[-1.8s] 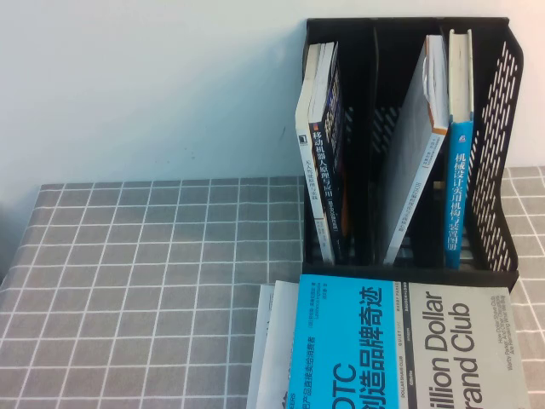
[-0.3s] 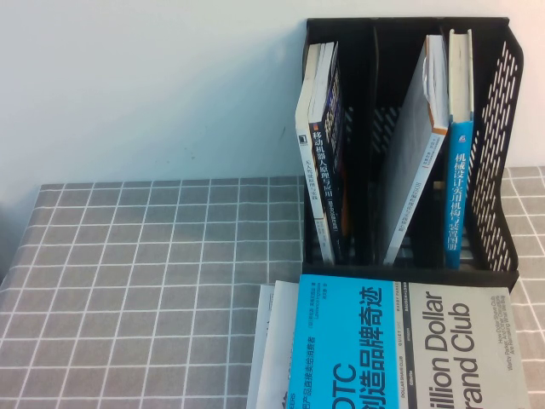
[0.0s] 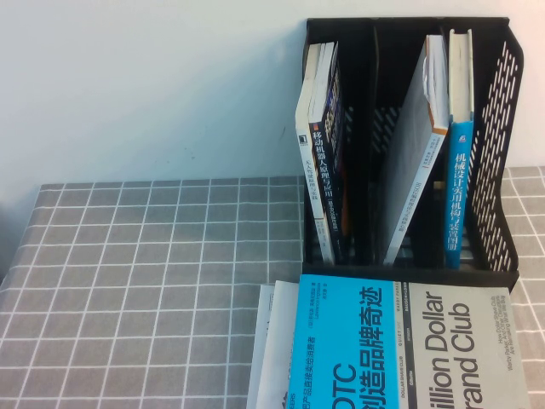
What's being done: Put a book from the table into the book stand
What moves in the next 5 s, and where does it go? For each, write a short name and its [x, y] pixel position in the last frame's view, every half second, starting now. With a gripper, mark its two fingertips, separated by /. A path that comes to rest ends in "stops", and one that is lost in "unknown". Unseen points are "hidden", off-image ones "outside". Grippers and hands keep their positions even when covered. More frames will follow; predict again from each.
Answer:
blue and grey DTC book: [407, 355] [407, 355] [407, 355] [407, 355] [407, 355] [407, 355] [407, 355] [407, 355] [404, 355] [388, 353] [349, 354]
left gripper: outside outside outside outside outside outside outside [183, 304]/[184, 310] [212, 304]/[213, 311] [216, 301]/[216, 309] [220, 285]/[220, 294]
right gripper: outside outside outside outside outside outside outside outside [505, 358]/[508, 370] [486, 344]/[488, 356] [447, 345]/[450, 356]

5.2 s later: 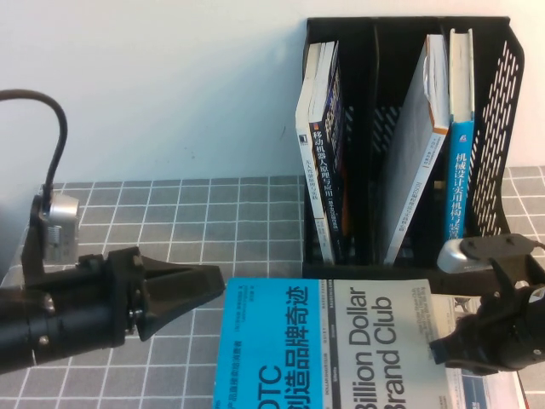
blue and grey DTC book: [331, 354] [324, 354] [316, 352] [309, 351] [305, 351] [301, 350] [275, 345] [238, 311] [229, 222] [308, 100] [464, 72]
left gripper: [221, 277]/[221, 286] [175, 277]/[166, 303] [190, 296]/[173, 327] [215, 314]/[199, 349] [231, 322]/[213, 356] [244, 335]/[234, 347] [223, 328]/[218, 335] [191, 278]/[186, 285] [183, 180]/[179, 187] [256, 40]/[251, 50] [432, 12]/[422, 20]
right gripper: [430, 346]/[433, 358] [423, 343]/[427, 355] [411, 335]/[415, 347] [406, 331]/[410, 343] [403, 328]/[407, 340] [399, 322]/[402, 334] [398, 322]/[401, 335] [408, 309]/[411, 324] [430, 273]/[432, 286] outside outside

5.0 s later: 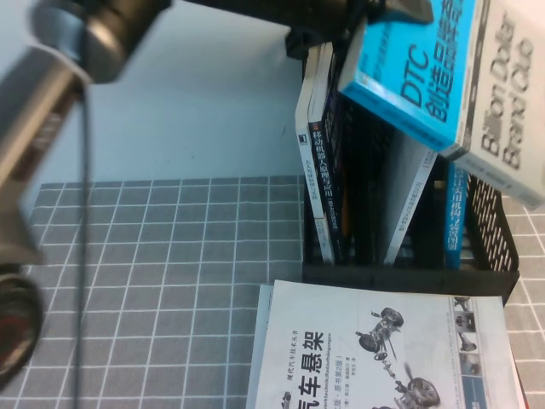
blue and grey DTC book: [464, 72] [451, 76] [437, 80] [448, 86] [454, 97] [454, 107] [454, 112] [457, 134] [460, 136] [458, 114] [459, 146]
white book with orange stripe: [415, 148] [402, 147] [390, 145] stops
blue hardcover book: [459, 147] [453, 147] [447, 148] [443, 148] [442, 148] [438, 149] [433, 150] [435, 150] stops
left gripper: [432, 12]/[422, 20] [430, 7]/[416, 15] [428, 3]/[410, 10] [440, 4]/[420, 12] [456, 21]/[436, 28] [464, 36]/[443, 41] [467, 42]/[446, 46] [474, 61]/[454, 64] [479, 66]/[458, 69] [470, 50]/[449, 53] [477, 58]/[438, 59]
right gripper: outside outside outside outside outside [489, 139]/[487, 149] [482, 136]/[481, 146] [490, 130]/[490, 140] [513, 105]/[513, 115] outside outside

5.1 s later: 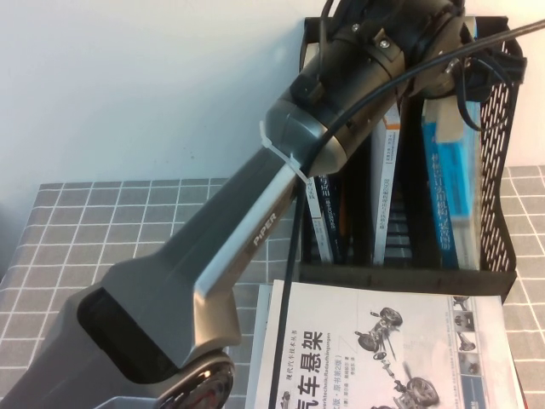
blue and grey DTC book: [459, 155] [470, 168] [471, 168] [472, 160] [475, 157] [478, 153] [484, 156] [485, 169] [485, 169] [485, 169] [467, 170]
blue hardcover book: [439, 149] [446, 147] [446, 147] [446, 147] [445, 146] [445, 145] [450, 141] [450, 141] [450, 141] [450, 141] [444, 141]
left gripper: [479, 61]/[436, 61] [463, 26]/[421, 26] outside outside outside outside outside outside outside outside outside
right gripper: outside [537, 92]/[536, 104] [488, 244]/[488, 258] [437, 228]/[437, 239] [431, 236]/[431, 248] [425, 244]/[426, 257] [423, 200]/[423, 213] [427, 283]/[429, 298] [515, 229]/[519, 242] [517, 180]/[517, 192] [461, 153]/[461, 165]

